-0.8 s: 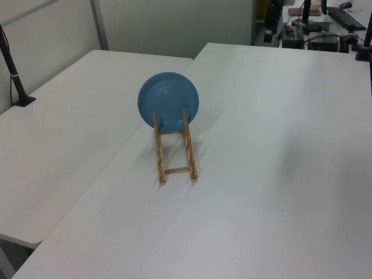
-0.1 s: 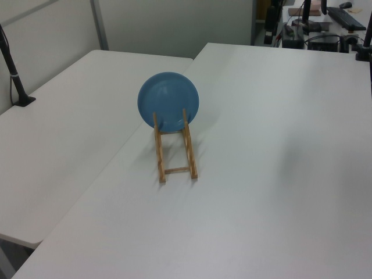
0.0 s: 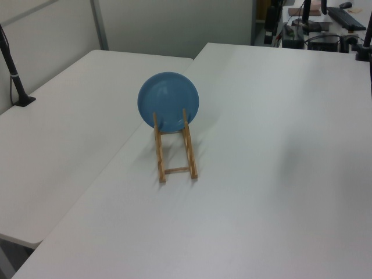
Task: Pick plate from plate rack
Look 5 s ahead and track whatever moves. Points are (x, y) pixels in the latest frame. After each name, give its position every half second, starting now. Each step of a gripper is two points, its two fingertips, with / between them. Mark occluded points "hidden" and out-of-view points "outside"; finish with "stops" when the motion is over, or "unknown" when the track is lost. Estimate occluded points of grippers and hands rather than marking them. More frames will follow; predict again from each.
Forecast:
gripper: (268, 37)/(263, 45) (268, 37)/(263, 45) (270, 38)/(265, 46) (271, 38)/(266, 47) (272, 39)/(266, 47) (271, 39)/(267, 47) (272, 35)/(269, 45) (250, 30)/(244, 44) (227, 30)/(215, 42) (205, 60)/(192, 71) (193, 71)/(181, 80)

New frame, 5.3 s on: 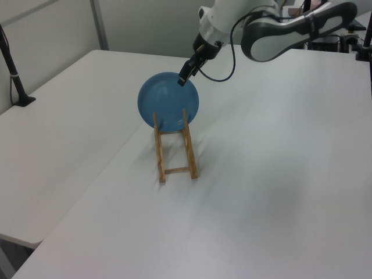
blue plate: (168, 102) (168, 102) (168, 102) (161, 92) (162, 67) (205, 71) (249, 80) (276, 98) (276, 114) (276, 126) (278, 129)
gripper: (188, 74)/(177, 83) (185, 80)/(176, 88) (182, 79)/(177, 84) (179, 78)/(178, 79) (182, 52)/(181, 53) (219, 56)/(218, 57) (267, 56)/(266, 56) (279, 81)/(279, 81) (277, 98)/(277, 98) (279, 108)/(279, 109) (278, 100)/(277, 103)

